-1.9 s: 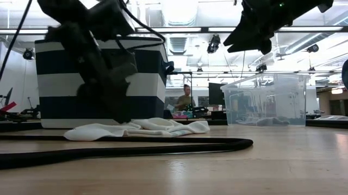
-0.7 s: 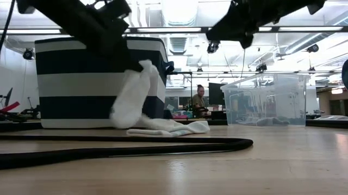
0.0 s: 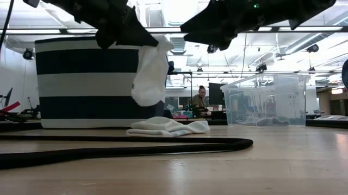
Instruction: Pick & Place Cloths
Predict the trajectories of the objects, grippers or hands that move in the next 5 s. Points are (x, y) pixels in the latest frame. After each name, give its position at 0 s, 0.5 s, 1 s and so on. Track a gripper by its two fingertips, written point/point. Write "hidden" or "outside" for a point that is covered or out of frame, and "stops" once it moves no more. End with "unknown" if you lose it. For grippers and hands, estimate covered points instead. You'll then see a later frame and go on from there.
white ankle sock: (152, 72) (158, 67) (160, 64) (164, 65) (185, 67) (225, 52) (251, 54) (258, 89) (259, 119) stops
robot's left gripper: (155, 38)/(156, 38) (162, 29)/(163, 28) (164, 24)/(165, 24) (164, 26)/(165, 24) (164, 24)/(166, 21) (164, 24)/(166, 21) (164, 24)/(166, 21) (163, 25)/(165, 23) (153, 42)/(155, 40) (157, 85)/(167, 83) (164, 120)/(173, 124)
robot's right gripper: (181, 29)/(184, 37) (167, 23)/(170, 35) (168, 26)/(169, 32) (169, 32)/(170, 32) (192, 46)/(192, 46) (232, 29)/(232, 29) (255, 29)/(255, 29) (255, 56)/(259, 55) (239, 69)/(249, 67) (224, 58)/(233, 58) (223, 52)/(231, 53)

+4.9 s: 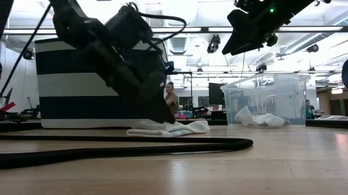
cream sock with blue stripe: (167, 128) (173, 128) (173, 128) (184, 104) (194, 80) (198, 69) (200, 68) (201, 67) (203, 67) (208, 72) (217, 67)
robot's left gripper: (162, 115)/(173, 114) (167, 130)/(175, 135) (168, 133)/(168, 134) (174, 105)/(175, 105) (184, 70)/(185, 70) (194, 50)/(195, 49) (192, 53)/(193, 52) (192, 53)/(193, 51) (192, 51)/(194, 49) (188, 56)/(193, 51) (185, 59)/(196, 49)
robot's right gripper: (223, 52)/(231, 53) (223, 52)/(231, 53) (222, 52)/(231, 54) (219, 53)/(225, 56) (217, 35)/(213, 44) (213, 45)/(209, 53) (194, 57)/(193, 60) (198, 64)/(198, 64) (200, 64)/(200, 64) (205, 68)/(205, 68) (224, 63)/(225, 63)

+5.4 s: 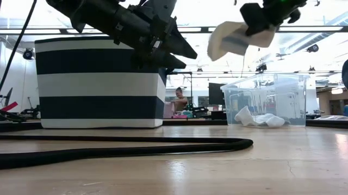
cream sock with blue stripe: (240, 39) (254, 49) (266, 80) (277, 111) stops
robot's left gripper: (184, 59)/(196, 49) (184, 59)/(196, 49) (184, 60)/(196, 49) (187, 56)/(195, 49) (187, 43)/(188, 42) (145, 19)/(145, 18) (116, 12)/(115, 11) (99, 20)/(99, 19) (93, 16)/(93, 15) (84, 23)/(83, 22) (79, 29)/(78, 28)
robot's right gripper: (246, 34)/(247, 34) (262, 40)/(263, 40) (254, 54)/(266, 50) (221, 51)/(225, 54) (210, 48)/(210, 48) (237, 28)/(237, 28) (262, 27)/(262, 27) (275, 28)/(275, 28) (279, 36)/(279, 36) (280, 41)/(280, 41) (282, 46)/(282, 46)

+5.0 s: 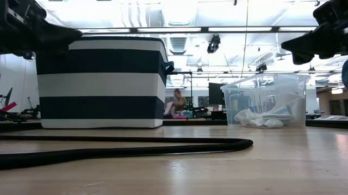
robot's left gripper: (79, 29)/(78, 28) (80, 40)/(79, 39) stops

